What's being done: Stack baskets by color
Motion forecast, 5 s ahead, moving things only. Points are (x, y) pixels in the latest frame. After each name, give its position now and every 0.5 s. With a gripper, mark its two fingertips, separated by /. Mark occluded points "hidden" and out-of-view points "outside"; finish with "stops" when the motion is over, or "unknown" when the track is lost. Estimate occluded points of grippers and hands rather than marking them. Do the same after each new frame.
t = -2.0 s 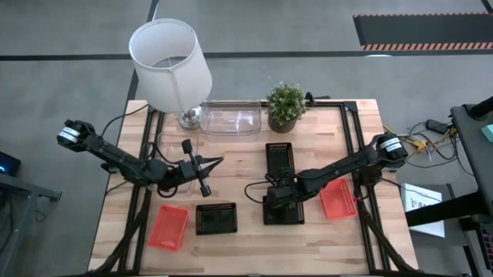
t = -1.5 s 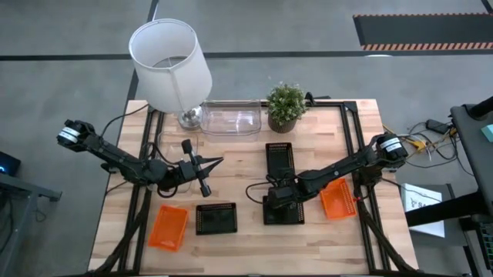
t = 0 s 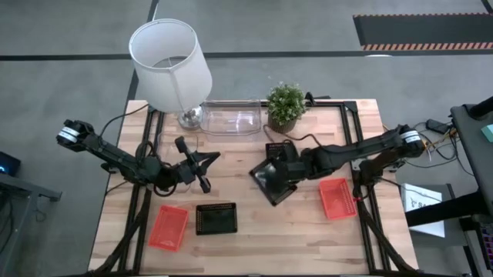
black plastic basket: (273, 181) (278, 164) (281, 159) stops
robot's left gripper: (220, 153)/(220, 153) (219, 153)/(219, 153) (218, 151)/(218, 151) (218, 150)/(218, 150) (218, 150)/(218, 150) (218, 150)/(218, 150) (218, 150)/(218, 150) (219, 152)/(219, 152) (221, 154)/(221, 154) (227, 159)/(227, 159) (242, 187)/(242, 187)
robot's right gripper: (281, 169)/(281, 169) (291, 156)/(291, 155) (295, 152)/(296, 152) (297, 149)/(298, 149) (293, 148)/(293, 148) (291, 149)/(293, 149) (286, 150)/(292, 148) (277, 173)/(278, 170) (283, 175)/(284, 173) (283, 178)/(283, 177) (274, 190)/(274, 188)

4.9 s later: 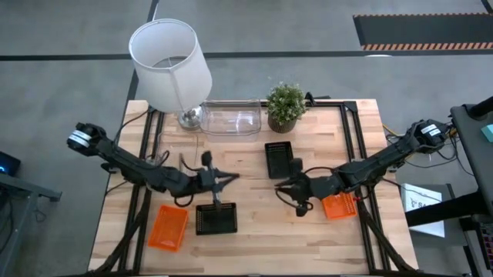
black plastic basket: (216, 219) (216, 219) (216, 219) (216, 217) (232, 208) (237, 204) (239, 201) (237, 202) (234, 208) stops
robot's left gripper: (240, 177)/(240, 177) (232, 206)/(232, 207) (222, 200)/(222, 209) (225, 202)/(225, 203) (243, 193)/(243, 193) (248, 189)/(248, 189) (248, 187)/(248, 187) (247, 188)/(247, 188) (245, 194)/(245, 194) (245, 194)/(244, 195) (244, 190)/(243, 192)
robot's right gripper: (275, 189)/(275, 187) (275, 189)/(275, 187) (275, 189)/(275, 187) (275, 189)/(275, 187) (275, 201)/(273, 193) (270, 206)/(266, 199) (268, 213)/(261, 206) (260, 209)/(253, 204) (256, 210)/(251, 207) (253, 213)/(249, 211) (251, 211)/(250, 210)

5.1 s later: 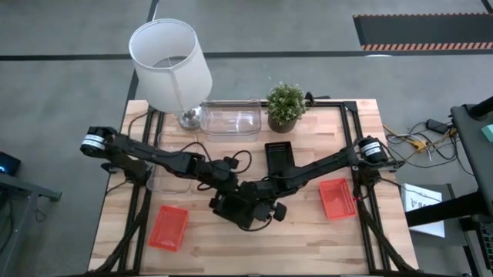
black plastic basket: (235, 209) (235, 208) (235, 208) (235, 208) (234, 207) (237, 200) (247, 185) (258, 169) (275, 159) (279, 158) (280, 158)
robot's left gripper: (240, 190)/(239, 191) (226, 185)/(226, 186) (223, 183)/(223, 184) (224, 180)/(224, 181) (224, 180)/(224, 181) (224, 180)/(224, 181) (224, 180)/(224, 180) (224, 177)/(224, 177) (224, 176)/(224, 177) (224, 172)/(225, 173) (225, 172)/(225, 173)
robot's right gripper: (251, 210)/(250, 209) (251, 206)/(251, 206) (254, 210)/(253, 209) (255, 222)/(249, 215) (251, 220)/(245, 213) (248, 218)/(247, 216) (246, 208)/(246, 207) (258, 188)/(258, 188) (274, 174)/(274, 174) (277, 171)/(277, 170) (274, 172)/(274, 166)

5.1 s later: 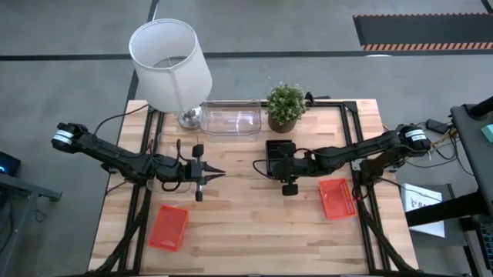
robot's left gripper: (225, 172)/(225, 173) (225, 171)/(225, 172) (225, 171)/(225, 171) (226, 170)/(226, 171) (226, 170)/(226, 171) (226, 170)/(226, 171) (226, 170)/(226, 170) (235, 180)/(235, 180) (203, 229)/(203, 230) (211, 231)/(211, 231) (220, 209)/(220, 209)
robot's right gripper: (274, 173)/(274, 166) (276, 167)/(276, 162) (267, 161)/(267, 161) (267, 166)/(267, 166) (268, 162)/(268, 162) (271, 163)/(271, 163) (272, 163)/(272, 163) (270, 160)/(270, 160) (270, 167)/(270, 167) (286, 173)/(286, 173) (315, 193)/(316, 192)

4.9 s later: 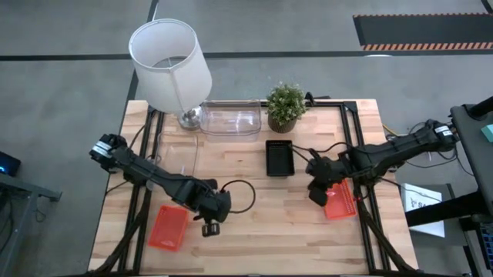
clear plastic bin: (173, 162) (173, 162) (173, 162) (173, 162) (173, 162) (175, 161) (187, 161) (201, 164) (210, 167) stops
robot's left gripper: (219, 212)/(219, 212) (214, 194)/(214, 195) (198, 174)/(199, 175) (195, 168)/(201, 171) (192, 167)/(197, 170) (195, 170)/(196, 170) (198, 182)/(198, 182) (213, 188)/(213, 188) (212, 187)/(213, 191) (222, 179)/(223, 187) (227, 180)/(228, 188)
robot's right gripper: (308, 189)/(308, 189) (319, 199)/(322, 194) (299, 181)/(301, 172) (300, 180)/(301, 169) (299, 177)/(301, 167) (299, 177)/(301, 167) (299, 177)/(301, 167) (299, 177)/(301, 167) (297, 179)/(298, 168) (294, 175)/(294, 165) (300, 177)/(299, 167)

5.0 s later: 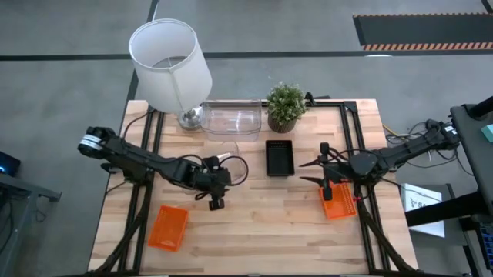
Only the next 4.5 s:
clear plastic bin: (212, 168) (212, 168) (214, 167) (217, 166) (220, 164) (227, 149) (236, 131) (239, 121) (238, 117) (237, 113)
robot's left gripper: (227, 180)/(228, 188) (227, 180)/(228, 187) (226, 183)/(227, 188) (225, 185)/(225, 186) (227, 184)/(227, 184) (231, 179)/(231, 179) (238, 158)/(238, 158) (237, 137)/(237, 137) (238, 132)/(238, 132) (240, 134)/(240, 134)

